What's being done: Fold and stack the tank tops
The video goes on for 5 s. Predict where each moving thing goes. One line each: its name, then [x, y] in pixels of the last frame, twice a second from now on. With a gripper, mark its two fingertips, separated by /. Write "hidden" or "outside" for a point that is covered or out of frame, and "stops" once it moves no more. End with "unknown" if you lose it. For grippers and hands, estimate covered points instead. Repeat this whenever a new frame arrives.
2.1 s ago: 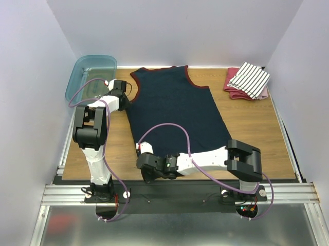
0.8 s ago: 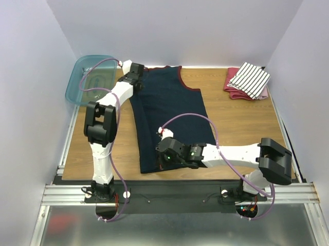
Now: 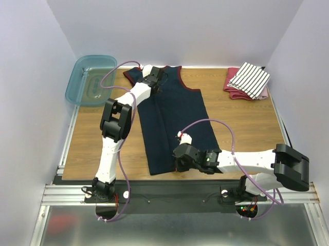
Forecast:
navy tank top with red trim: [173, 119] [173, 119] [173, 119] [170, 121] [168, 122] stops
robot's left gripper: [153, 93]/[153, 93] [152, 91]/[157, 89] [155, 87]/[155, 87] [155, 95]/[155, 95] [152, 84]/[156, 83] [181, 119]/[186, 118] [199, 151]/[204, 152] [199, 163]/[204, 164] [198, 171]/[204, 173] [203, 174]/[209, 176] [206, 174]/[206, 174]
robot's right gripper: [171, 168]/[171, 168] [170, 162]/[180, 160] [166, 161]/[169, 160] [145, 168]/[149, 167] [150, 147]/[158, 144] [205, 104]/[212, 108] [200, 101]/[205, 104] [197, 100]/[203, 102] [197, 100]/[198, 101] stops

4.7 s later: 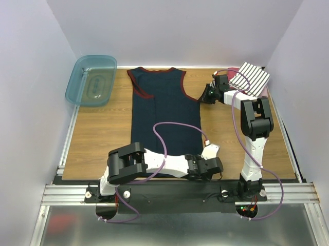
robot's left gripper: [203, 173]/[210, 176] [202, 174]/[202, 174] [199, 171]/[199, 171] [204, 171]/[204, 171] [184, 168]/[184, 168] [172, 171]/[172, 171] [163, 172]/[163, 172] [161, 173]/[161, 173] [161, 173]/[161, 173] [160, 171]/[162, 171] [160, 165]/[165, 165]
robot's right gripper: [198, 101]/[198, 101] [198, 100]/[199, 101] [201, 99]/[202, 99] [208, 100]/[209, 100] [199, 93]/[199, 93] [175, 91]/[176, 91] [165, 91]/[166, 92] [164, 93]/[165, 93] [163, 94]/[163, 94] [161, 94]/[163, 94] [158, 93]/[164, 95]

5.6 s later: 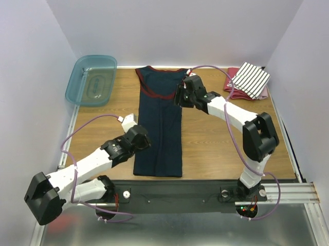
navy tank top with red trim: [160, 120] [160, 120] [160, 116] [160, 113] [160, 113] [160, 113] [164, 112] [171, 111] [174, 112] [177, 113] [177, 113]
robot's left gripper: [144, 142]/[150, 140] [139, 105]/[143, 104] [144, 96]/[148, 95] [145, 91]/[149, 90] [135, 94]/[140, 91] [126, 135]/[130, 132] [131, 143]/[134, 140] [145, 150]/[149, 147] [154, 153]/[162, 150] [157, 160]/[164, 157] [159, 161]/[165, 158]
robot's right gripper: [172, 103]/[181, 104] [174, 104]/[182, 105] [181, 89]/[189, 90] [184, 79]/[189, 80] [188, 82]/[201, 85] [168, 117]/[178, 117] [174, 115]/[184, 115] [186, 109]/[198, 109] [196, 127]/[209, 129] [200, 149]/[211, 152] [200, 154]/[209, 158]

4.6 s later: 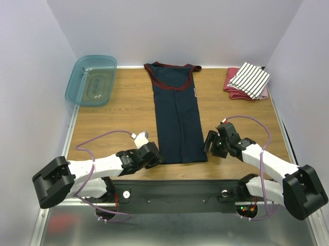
navy tank top with red trim: [177, 113] [177, 113] [177, 113] [177, 115] [176, 125] [175, 125] [174, 116] [175, 111] [175, 108] stops
robot's left gripper: [156, 161]/[164, 158] [160, 161]/[165, 158] [160, 161]/[163, 160] [162, 161]/[162, 161] [162, 184]/[162, 184] [163, 163]/[163, 163] [157, 143]/[158, 143] [156, 113]/[156, 113] [153, 114]/[163, 110] [159, 102]/[159, 102] [170, 113]/[170, 113]
robot's right gripper: [200, 150]/[211, 154] [201, 155]/[209, 158] [199, 157]/[206, 160] [201, 162]/[201, 162] [197, 181]/[197, 181] [194, 163]/[194, 163] [193, 141]/[193, 141] [194, 111]/[194, 111] [183, 108]/[197, 109] [187, 106]/[194, 107] [186, 125]/[193, 125]

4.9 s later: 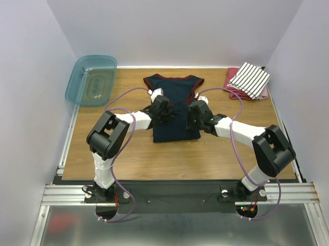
navy tank top with red trim: [175, 108] [175, 108] [174, 108] [174, 109] [174, 112] [173, 128] [173, 146] stops
robot's left gripper: [170, 115]/[170, 115] [167, 106]/[167, 106] [173, 103]/[174, 102] [174, 137]/[174, 137] [174, 143]/[174, 143] [156, 136]/[157, 136] [135, 119]/[135, 119] [143, 106]/[144, 106] [149, 106]/[149, 105] [153, 105]/[154, 105] [160, 106]/[160, 106]
robot's right gripper: [186, 124]/[193, 125] [187, 130]/[196, 130] [186, 129]/[197, 129] [187, 124]/[198, 125] [181, 132]/[191, 133] [168, 165]/[178, 164] [176, 171]/[189, 170] [169, 112]/[172, 112] [158, 105]/[159, 105] [153, 104]/[155, 105] [153, 102]/[155, 103]

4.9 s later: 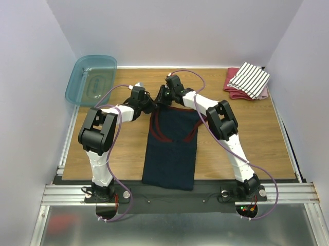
robot's left gripper: [159, 106]/[159, 106] [160, 109]/[160, 109] [151, 95]/[152, 95] [132, 98]/[132, 97] [131, 97]/[132, 97] [132, 98]/[133, 98] [135, 108]/[136, 108] [147, 113]/[147, 113] [155, 109]/[155, 108] [158, 108]/[158, 108] [160, 106]/[160, 106]
robot's right gripper: [153, 103]/[155, 103] [152, 100]/[155, 102] [153, 99]/[158, 101] [141, 100]/[149, 100] [145, 103]/[155, 102] [146, 105]/[155, 103] [150, 105]/[151, 105] [156, 104]/[157, 104] [153, 102]/[157, 104] [155, 99]/[161, 102] [169, 96]/[177, 99]

